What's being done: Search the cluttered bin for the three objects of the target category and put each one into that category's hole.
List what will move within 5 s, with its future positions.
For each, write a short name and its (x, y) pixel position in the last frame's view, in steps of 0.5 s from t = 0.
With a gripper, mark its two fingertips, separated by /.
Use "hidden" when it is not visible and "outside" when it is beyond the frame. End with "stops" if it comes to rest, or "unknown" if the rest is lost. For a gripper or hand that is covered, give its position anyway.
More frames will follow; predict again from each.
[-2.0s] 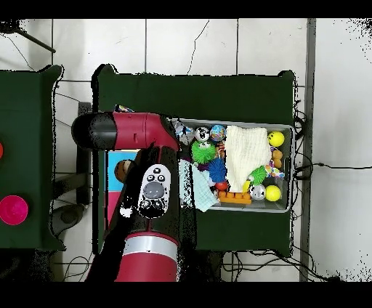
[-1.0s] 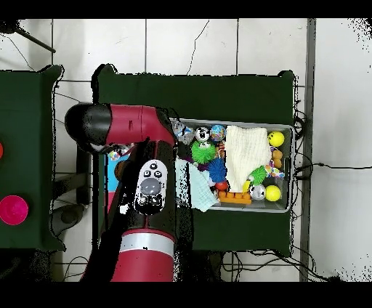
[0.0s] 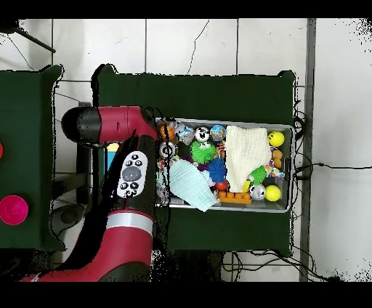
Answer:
gripper: (128, 131)/(128, 131) (129, 130)/(129, 130) (129, 130)/(129, 130) (129, 130)/(129, 130) (130, 130)/(130, 130) (133, 130)/(133, 130) (134, 133)/(134, 133) (130, 132)/(130, 132) (130, 124)/(130, 124) (133, 120)/(133, 120) (135, 125)/(135, 125)

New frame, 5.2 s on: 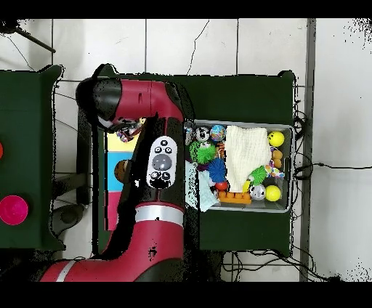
gripper: (134, 127)/(134, 127) (129, 129)/(129, 129) (129, 130)/(129, 130) (130, 131)/(130, 131) (126, 129)/(126, 129) (124, 123)/(124, 123) (140, 115)/(140, 115) (168, 111)/(168, 111) (175, 119)/(175, 119) (173, 127)/(173, 127) (170, 126)/(177, 136)

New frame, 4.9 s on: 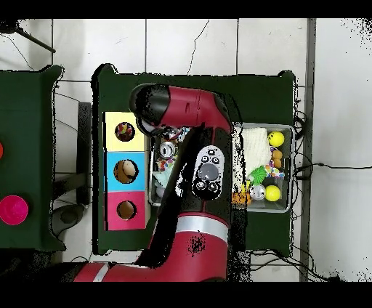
gripper: (170, 125)/(177, 135) (170, 129)/(177, 139) (167, 132)/(174, 142) (158, 143)/(165, 152) (153, 157)/(160, 167) (159, 159)/(166, 169) (161, 163)/(168, 172) (160, 171)/(167, 179) (161, 171)/(168, 179) (162, 165)/(169, 173) (161, 159)/(168, 167)

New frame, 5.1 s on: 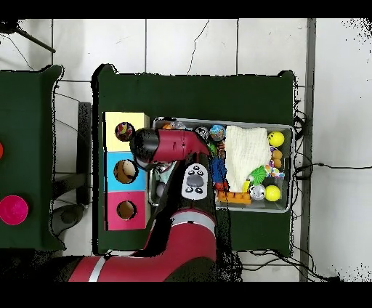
gripper: (161, 159)/(168, 167) (161, 148)/(168, 157) (165, 143)/(172, 152) (166, 140)/(173, 148) (161, 143)/(168, 151) (161, 151)/(168, 160) (161, 156)/(168, 164) (165, 161)/(165, 162) (165, 164)/(165, 164) (165, 161)/(165, 161) (160, 156)/(160, 156)

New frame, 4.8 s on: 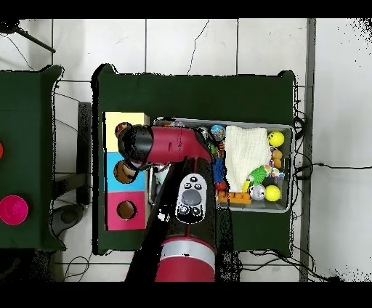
gripper: (162, 159)/(162, 159) (159, 148)/(159, 148) (158, 141)/(165, 151) (160, 138)/(168, 148) (163, 135)/(170, 144) (164, 142)/(171, 151) (165, 155)/(171, 163) (162, 165)/(169, 173) stops

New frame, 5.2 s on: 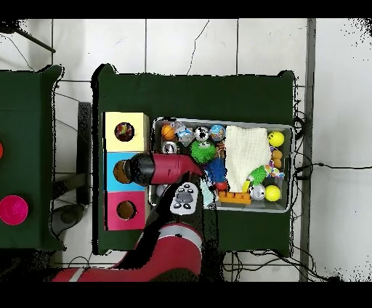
light blue towel: (187, 182) (186, 180) (185, 179) (185, 179) (185, 178) (185, 175) (183, 168) (181, 163) (179, 162) (179, 153) (178, 152)
gripper: (163, 165)/(170, 172) (164, 159)/(171, 167) (165, 159)/(169, 165) (168, 162)/(168, 162) (169, 162)/(169, 162) (174, 164)/(174, 164) (176, 155)/(176, 155) (177, 149)/(178, 151) (175, 146)/(181, 158) (175, 150)/(181, 161) (176, 145)/(182, 156)

